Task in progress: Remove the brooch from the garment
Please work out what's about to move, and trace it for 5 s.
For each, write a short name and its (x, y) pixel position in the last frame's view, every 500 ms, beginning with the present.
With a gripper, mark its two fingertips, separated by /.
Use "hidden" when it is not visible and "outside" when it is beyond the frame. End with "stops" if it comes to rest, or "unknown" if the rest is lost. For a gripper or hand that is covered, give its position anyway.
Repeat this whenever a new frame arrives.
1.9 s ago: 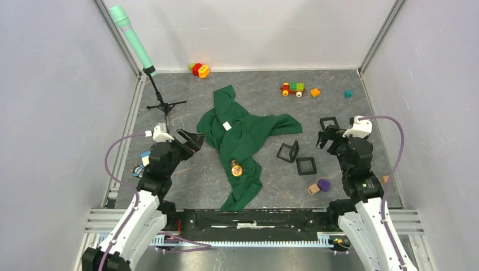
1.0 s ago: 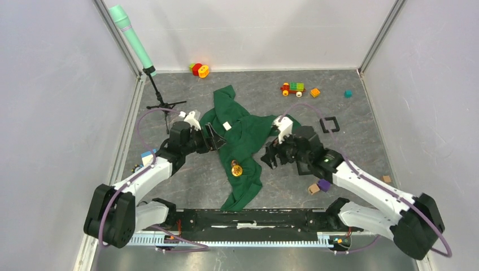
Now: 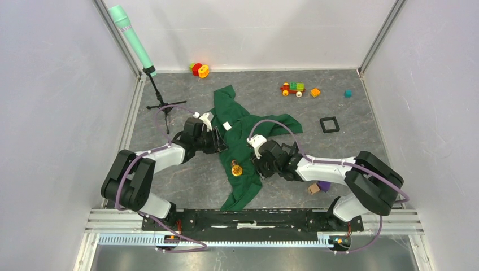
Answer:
green garment: (242, 140) (247, 139) (245, 122) (240, 129) (240, 133) (240, 134) (240, 135) stops
round copper brooch with white back: (234, 164) (240, 158) (241, 132) (232, 149) (233, 166) (234, 170) (233, 169) (235, 164) stops
round gold brooch with white back: (237, 171) (243, 166) (244, 141) (239, 154) (240, 172) (240, 176) (239, 177) (240, 171) stops
robot's left gripper: (223, 148)/(228, 147) (229, 144)/(229, 144) (232, 99)/(232, 99) (211, 147)/(211, 147) (215, 155)/(224, 154) (223, 166)/(231, 167) (227, 168)/(229, 169) (228, 161)/(235, 161) (229, 164)/(236, 163) (234, 168)/(236, 168) (230, 166)/(230, 166)
robot's right gripper: (257, 171)/(263, 166) (261, 163)/(261, 163) (279, 120)/(279, 120) (272, 146)/(272, 146) (260, 154)/(266, 149) (250, 163)/(259, 152) (245, 166)/(245, 166) (244, 156)/(244, 156) (243, 157)/(243, 157) (242, 158)/(242, 158) (248, 161)/(248, 161)

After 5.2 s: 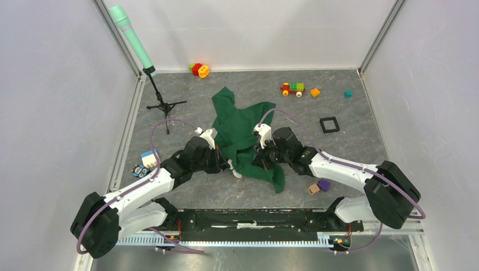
round copper brooch with white back: (231, 164) (236, 165) (242, 161) (242, 160) (242, 156) (244, 151) stops
round gold brooch with white back: (237, 174) (244, 176) (251, 172) (247, 172) (247, 168) (246, 163) stops
robot's left gripper: (229, 166)/(229, 166) (235, 168)/(235, 168) (241, 163)/(241, 163) (240, 160)/(243, 162) (231, 158)/(240, 164) (233, 149)/(240, 155) (239, 147)/(243, 150) (241, 151)/(243, 152) stops
robot's right gripper: (252, 162)/(252, 162) (251, 169)/(260, 158) (247, 168)/(249, 158) (246, 165)/(246, 165) (247, 161)/(247, 161) (247, 156)/(247, 156) (246, 157)/(246, 157) (245, 158)/(245, 158) (243, 159)/(248, 153) (247, 157)/(252, 151) (246, 151)/(247, 150)

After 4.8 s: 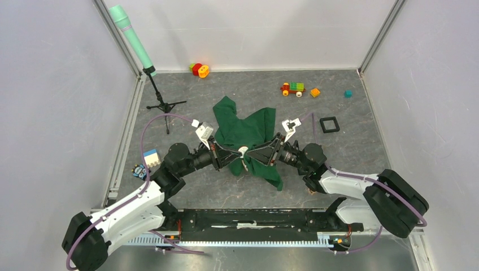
round copper brooch with white back: (242, 150) (242, 150) (242, 150) (241, 152) (240, 151) (237, 150) (235, 153) (229, 159) (228, 159) (240, 153) (244, 151)
round gold brooch with white back: (245, 165) (244, 165) (243, 165) (242, 166) (242, 165) (240, 165) (236, 166) (238, 161) (242, 163) (240, 168) (237, 172)
robot's left gripper: (242, 153)/(242, 153) (242, 153)/(242, 153) (242, 153)/(242, 153) (241, 155)/(241, 155) (240, 154)/(240, 154) (236, 151)/(236, 151) (237, 155)/(237, 155) (228, 159)/(228, 159) (225, 160)/(225, 160) (240, 155)/(240, 155) (242, 152)/(242, 152)
robot's right gripper: (247, 152)/(248, 150) (246, 152)/(247, 151) (245, 152)/(246, 151) (244, 153)/(245, 152) (245, 153)/(246, 152) (245, 156)/(247, 154) (242, 151)/(242, 151) (252, 137)/(252, 137) (252, 146)/(260, 140) (249, 156)/(254, 148) (246, 155)/(247, 150)

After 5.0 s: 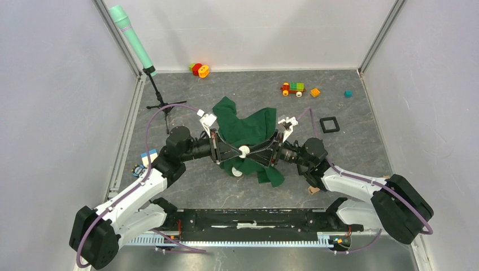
green garment: (246, 142) (248, 148) (248, 148) (248, 148) (248, 148) (248, 148) (248, 148) (248, 148) (248, 148) (248, 149) (236, 142)
round gold brooch with white back: (237, 171) (240, 187) (240, 187) (240, 187) (240, 187) (240, 187) (240, 187) (240, 187) (240, 187) (240, 187) (222, 177)
robot's left gripper: (242, 152)/(242, 152) (242, 153)/(242, 153) (242, 154)/(242, 154) (242, 154)/(242, 154) (242, 154)/(242, 154) (242, 153)/(242, 153) (242, 153)/(242, 153) (242, 153)/(242, 153) (235, 155)/(235, 155) (250, 159)/(250, 159) (225, 144)/(225, 144)
robot's right gripper: (246, 155)/(247, 150) (245, 154)/(246, 151) (245, 154)/(245, 153) (244, 155)/(245, 153) (244, 153)/(244, 153) (244, 151)/(244, 151) (246, 151)/(246, 150) (245, 150)/(247, 148) (249, 151)/(255, 146) (272, 140)/(290, 135) (288, 142)/(308, 142)

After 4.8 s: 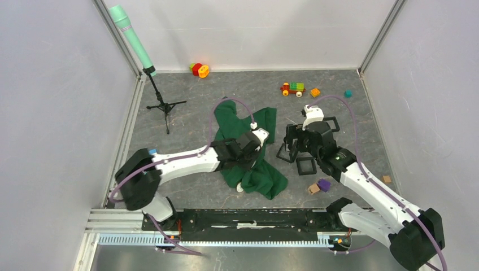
green garment: (248, 149) (220, 132) (205, 123) stops
round gold brooch with white back: (240, 187) (198, 163) (174, 150) stops
black hinged display box: (288, 152) (288, 152) (288, 152) (287, 152) (286, 153) (287, 155) (287, 155) (286, 155) (285, 155) (279, 155) (266, 159)
robot's left gripper: (251, 163)/(251, 163) (203, 136)/(203, 136) (229, 127)/(229, 127) (230, 127)/(230, 127) (232, 129)/(232, 129) (236, 132)/(236, 132) (236, 135)/(236, 135) (236, 135)/(236, 135) (236, 135)/(236, 135) (238, 137)/(238, 137) (240, 149)/(240, 149)
robot's right gripper: (286, 138)/(306, 136) (288, 142)/(304, 144) (289, 143)/(299, 145) (289, 144)/(295, 144) (287, 145)/(288, 145) (275, 149)/(294, 145) (278, 153)/(296, 148) (278, 154)/(296, 150) (279, 154)/(293, 151) (271, 150)/(284, 147) (263, 154)/(273, 153)

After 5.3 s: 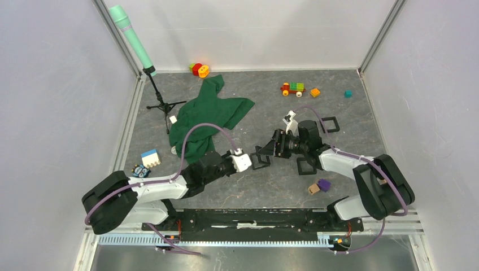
round copper brooch with white back: hidden (256, 163) (256, 163) (258, 163) (259, 164) (264, 161) (283, 147) (293, 139) stops
black hinged display box: (261, 159) (259, 160) (257, 161) (257, 161) (258, 161) (264, 158) (283, 145) (293, 137) stops
robot's left gripper: (244, 156)/(244, 156) (248, 158)/(248, 158) (250, 159)/(250, 159) (253, 159)/(253, 159) (252, 158)/(254, 170) (244, 151)/(254, 171) (218, 143)/(237, 151) (192, 145)/(213, 144) (187, 148)/(207, 145) (195, 153)/(214, 151) (198, 151)/(217, 150)
robot's right gripper: (260, 152)/(267, 153) (259, 154)/(264, 157) (258, 154)/(264, 157) (258, 154)/(264, 157) (259, 154)/(264, 157) (262, 153)/(270, 155) (278, 141)/(291, 141) (288, 134)/(302, 133) (289, 133)/(308, 132) (296, 157)/(315, 157) (297, 165)/(315, 164)

